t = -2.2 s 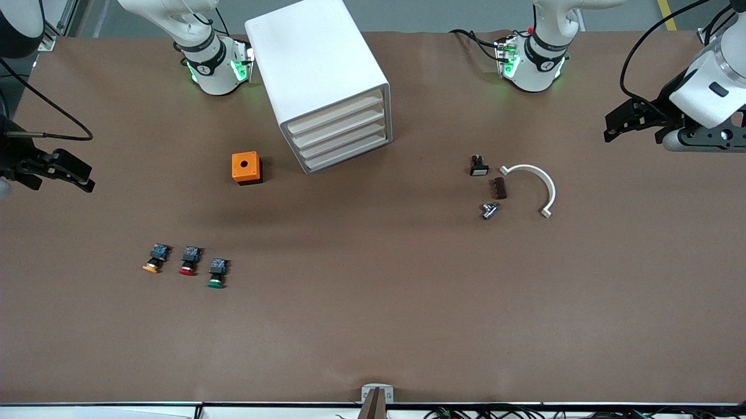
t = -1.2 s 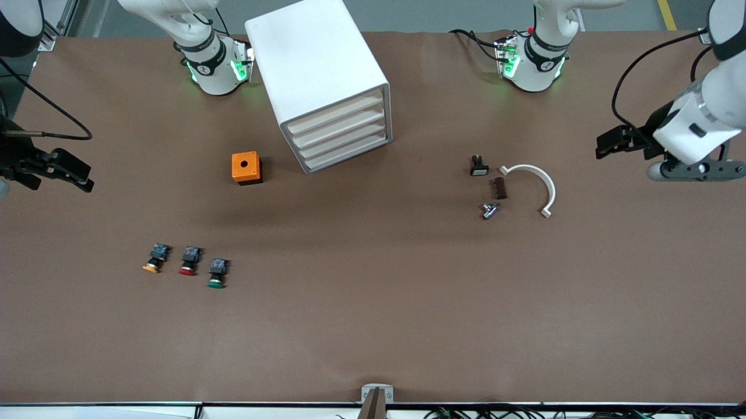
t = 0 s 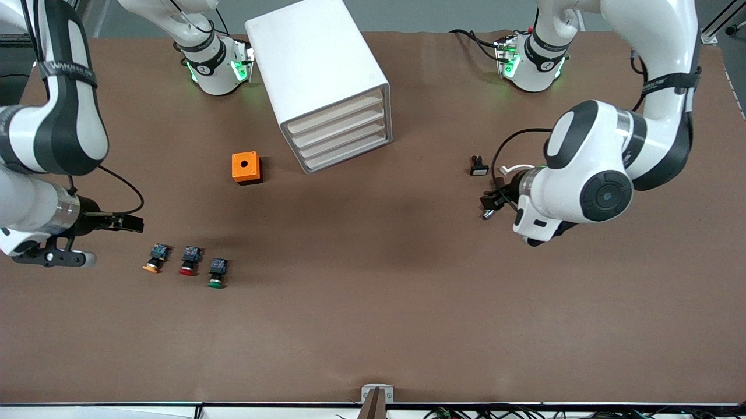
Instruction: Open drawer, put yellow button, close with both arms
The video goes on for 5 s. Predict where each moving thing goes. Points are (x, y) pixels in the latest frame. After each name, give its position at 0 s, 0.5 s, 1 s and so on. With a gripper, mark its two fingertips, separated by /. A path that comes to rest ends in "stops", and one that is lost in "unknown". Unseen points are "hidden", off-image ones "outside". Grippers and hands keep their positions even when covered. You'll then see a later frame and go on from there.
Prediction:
yellow push button: (156, 258) (156, 258) (156, 258) (156, 258) (156, 258) (155, 258) (157, 254) (165, 240) (178, 224) (208, 202) (252, 176)
white cabinet drawer: (330, 97) (330, 97) (330, 97) (330, 97) (330, 97) (330, 97) (330, 97) (330, 97) (332, 102) (337, 117) (339, 123)
robot's left gripper: (486, 195)/(519, 177) (445, 198)/(465, 167) (410, 169)/(419, 139) (390, 148)/(390, 122) (378, 133)/(377, 116) (364, 118)/(364, 103) (358, 105)/(358, 95) (357, 101)/(357, 97) (358, 104)/(358, 100) (370, 128)/(370, 123) (380, 148)/(380, 142)
robot's right gripper: (101, 225)/(140, 228) (109, 237)/(143, 243) (128, 243)/(157, 250) (140, 245)/(168, 252) (154, 246)/(166, 250) (154, 247)/(165, 251) (155, 242)/(167, 246) (168, 224)/(181, 230) (184, 209)/(196, 218) (207, 186)/(219, 197) (262, 158)/(273, 171)

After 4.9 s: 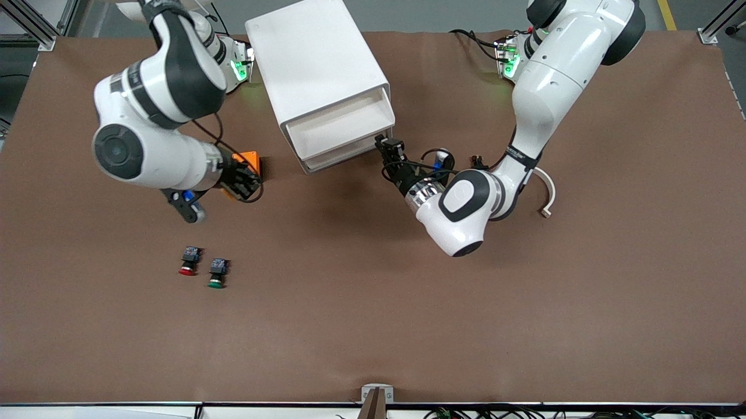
yellow push button: (238, 185) (279, 156) (305, 138) (329, 130) (338, 129) (340, 128) (340, 127) (340, 127) (340, 127) hidden hidden
robot's left gripper: (377, 142)/(377, 137) (383, 154)/(383, 144) (397, 179)/(409, 152) (405, 189)/(429, 165) (398, 209)/(423, 184) (404, 217)/(433, 197) (386, 211)/(420, 196) (363, 197)/(397, 186) (342, 175)/(376, 167) (330, 162)/(364, 154) (322, 148)/(354, 139)
robot's right gripper: (248, 166)/(259, 179) (289, 139)/(297, 153) (326, 121)/(331, 135) (343, 117)/(347, 131) (350, 113)/(354, 129) (338, 113)/(346, 145) (288, 145)/(301, 178) (196, 175)/(222, 201) (124, 194)/(158, 208) (57, 200)/(99, 201) (25, 188)/(74, 187)

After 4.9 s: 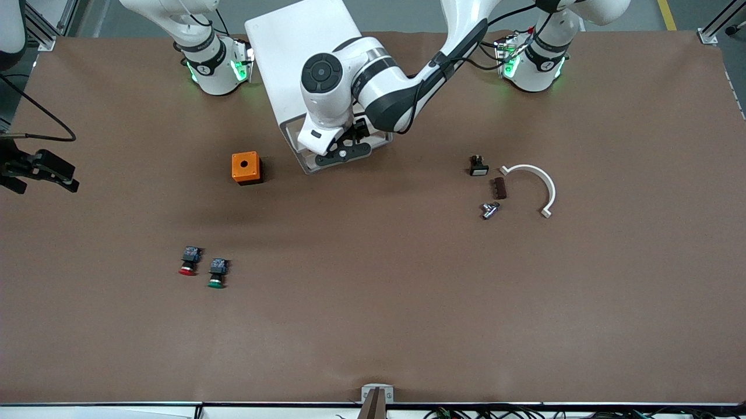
white cabinet drawer: (338, 120) (334, 110) (331, 100) stops
robot's left gripper: (323, 149)/(355, 141) (316, 137)/(347, 126) (314, 132)/(344, 120) (319, 143)/(348, 130) (363, 179)/(399, 166) (472, 181)/(512, 173) (532, 177)/(572, 171) (586, 166)/(627, 165) (608, 163)/(652, 160) (614, 157)/(659, 154) (614, 155)/(659, 153)

